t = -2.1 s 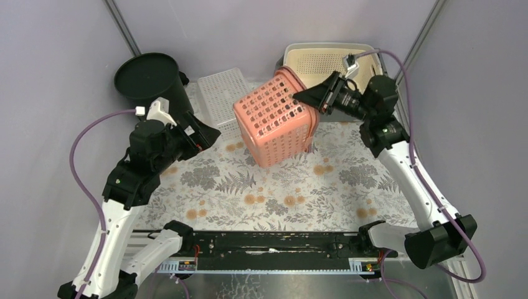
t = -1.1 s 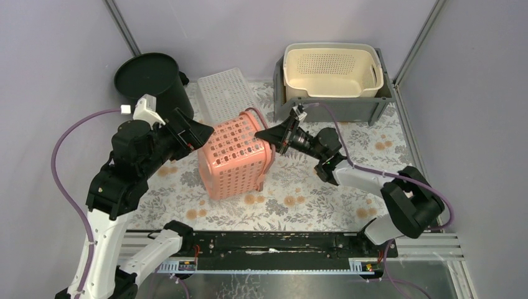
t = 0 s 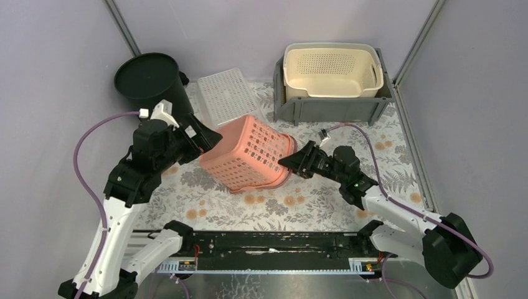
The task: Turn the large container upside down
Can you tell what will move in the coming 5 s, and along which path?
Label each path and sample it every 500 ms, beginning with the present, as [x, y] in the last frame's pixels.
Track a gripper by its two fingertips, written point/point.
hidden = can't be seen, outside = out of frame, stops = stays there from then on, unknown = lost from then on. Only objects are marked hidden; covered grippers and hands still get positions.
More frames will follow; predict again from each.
pink perforated basket: [248, 156] [253, 162] [256, 166] [258, 169] [257, 169] [255, 169] [241, 166] [218, 164] [188, 159] [169, 154] [169, 154]
robot's left gripper: [201, 147]/[221, 135] [209, 150]/[227, 139] [210, 150]/[228, 139] [211, 150]/[229, 138] [211, 150]/[229, 139] [210, 153]/[228, 142] [210, 153]/[228, 142] [209, 153]/[226, 143] [208, 154]/[226, 144] [208, 154]/[226, 144] [211, 150]/[230, 140]
robot's right gripper: [279, 160]/[283, 164] [289, 177]/[295, 182] [290, 183]/[297, 188] [292, 186]/[300, 190] [296, 165]/[306, 168] [293, 166]/[301, 171] [272, 175]/[280, 179] [246, 167]/[254, 170] [205, 156]/[214, 160] [195, 155]/[203, 158] [244, 133]/[254, 134]

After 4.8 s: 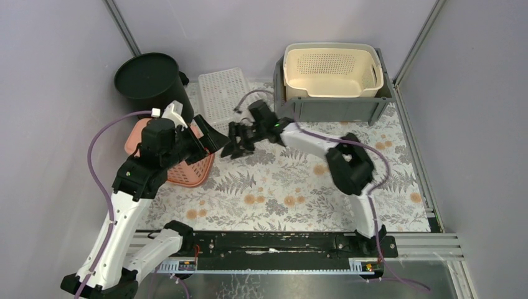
large cream basket: [332, 78] [332, 78] [332, 78] [332, 78] [332, 78] [332, 78] [332, 78] [332, 77] [330, 77] [328, 74] [326, 64]
robot's left gripper: [210, 149]/[229, 139] [213, 159]/[232, 149] [224, 158]/[242, 149] [247, 136]/[266, 128] [266, 94]/[284, 85] [264, 92]/[283, 84] [268, 89]/[285, 80] [275, 72]/[292, 62] [279, 83]/[283, 80] [278, 78]/[278, 78] [273, 64]/[273, 64]
robot's right gripper: [222, 155]/[231, 157] [272, 88]/[284, 88] [320, 70]/[333, 74] [360, 68]/[372, 73] [389, 69]/[399, 75] [384, 77]/[391, 82] [377, 81]/[382, 84] [373, 83]/[378, 86] [373, 83]/[375, 85] [370, 82]/[373, 83] [371, 70]/[374, 71]

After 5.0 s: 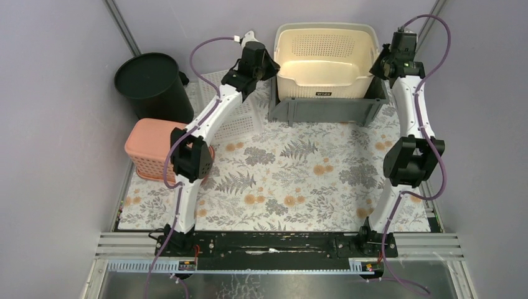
large cream basket: [326, 64] [322, 70] [318, 76] [311, 98] [302, 132] [294, 159] [294, 159] [294, 159] [290, 157] [289, 152] [289, 152]
robot's left gripper: [273, 64]/[273, 64] [266, 42]/[266, 42] [258, 68]/[258, 68] [250, 128]/[250, 128] [245, 166]/[245, 166] [239, 177]/[248, 173] [232, 171]/[251, 165] [220, 159]/[237, 149] [236, 154]/[250, 145] [236, 149]/[248, 141] [231, 150]/[246, 142]
robot's right gripper: [371, 69]/[374, 70] [377, 53]/[379, 55] [379, 72]/[382, 73] [363, 130]/[366, 131] [349, 165]/[352, 166] [340, 167]/[348, 170] [338, 152]/[354, 159] [337, 150]/[353, 157] [333, 145]/[344, 151] [330, 139]/[341, 145] [331, 140]/[344, 148]

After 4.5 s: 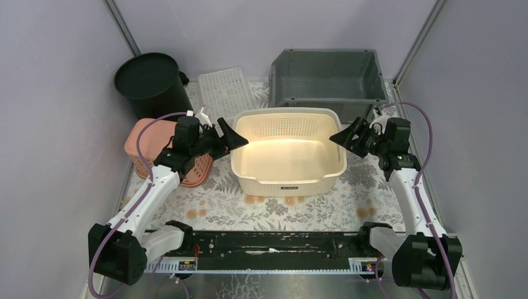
large cream basket: [289, 152] [289, 152] [289, 152] [289, 152] [289, 149] [290, 143] [291, 136] [290, 143] [290, 150] stops
robot's left gripper: [235, 149]/[248, 141] [229, 151]/[245, 142] [225, 152]/[242, 144] [235, 147]/[250, 138] [240, 145]/[249, 139] [241, 138]/[247, 135] [240, 134]/[245, 133] [242, 145]/[247, 145] [237, 153]/[248, 153] [235, 157]/[247, 156] [238, 161]/[248, 160]
robot's right gripper: [330, 138]/[341, 145] [332, 141]/[346, 149] [334, 146]/[349, 155] [328, 142]/[338, 150] [328, 143]/[333, 148] [331, 142]/[335, 146] [336, 137]/[341, 138] [340, 147]/[345, 147] [337, 152]/[344, 152] [336, 161]/[342, 161] [339, 159]/[345, 160]

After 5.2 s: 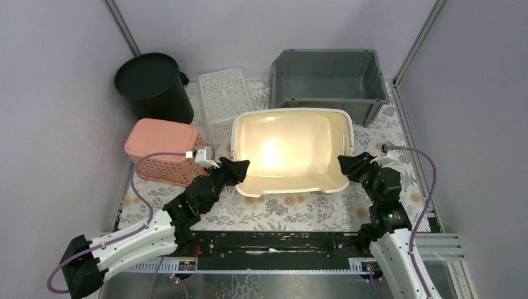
large cream basket: [292, 151] [294, 153] [296, 155] [295, 164] [293, 163] [293, 162] [293, 162] [293, 162] [293, 163] [292, 167] [291, 170]
robot's left gripper: [239, 163]/[249, 162] [244, 168]/[254, 167] [242, 165]/[256, 164] [238, 169]/[257, 168] [231, 156]/[253, 153] [224, 152]/[245, 148] [215, 169]/[236, 164] [215, 177]/[236, 172] [218, 179]/[239, 174] [220, 179]/[241, 175] [222, 178]/[243, 174]
robot's right gripper: [339, 157]/[345, 160] [343, 160]/[349, 162] [342, 159]/[349, 163] [332, 164]/[347, 170] [330, 149]/[351, 156] [321, 118]/[341, 117] [292, 106]/[308, 97] [275, 127]/[287, 112] [286, 132]/[293, 122] [303, 140]/[307, 137] [322, 151]/[329, 150]

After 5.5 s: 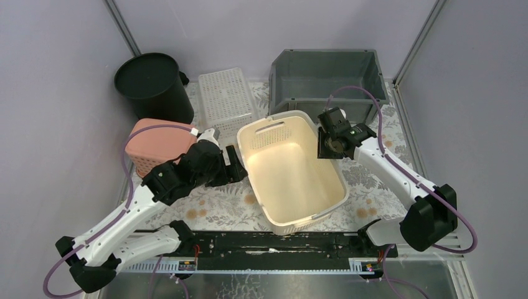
large cream basket: [292, 172] [294, 155] [316, 140] [318, 152] [297, 161] [286, 165] [285, 165] [285, 165] [285, 165] [297, 156] [326, 140]
robot's left gripper: [226, 176]/[246, 172] [230, 174]/[250, 171] [230, 174]/[250, 171] [233, 174]/[252, 172] [234, 176]/[253, 174] [232, 179]/[251, 176] [234, 176]/[252, 173] [229, 177]/[248, 174] [225, 183]/[243, 180] [229, 186]/[247, 185] [234, 185]/[252, 185]
robot's right gripper: [320, 155]/[329, 156] [332, 149]/[334, 149] [353, 126]/[356, 126] [350, 132]/[352, 131] [333, 134]/[342, 129] [307, 155]/[326, 144] [308, 143]/[333, 139] [305, 145]/[327, 142] [311, 154]/[315, 153] [329, 144]/[331, 143] [372, 132]/[375, 131]

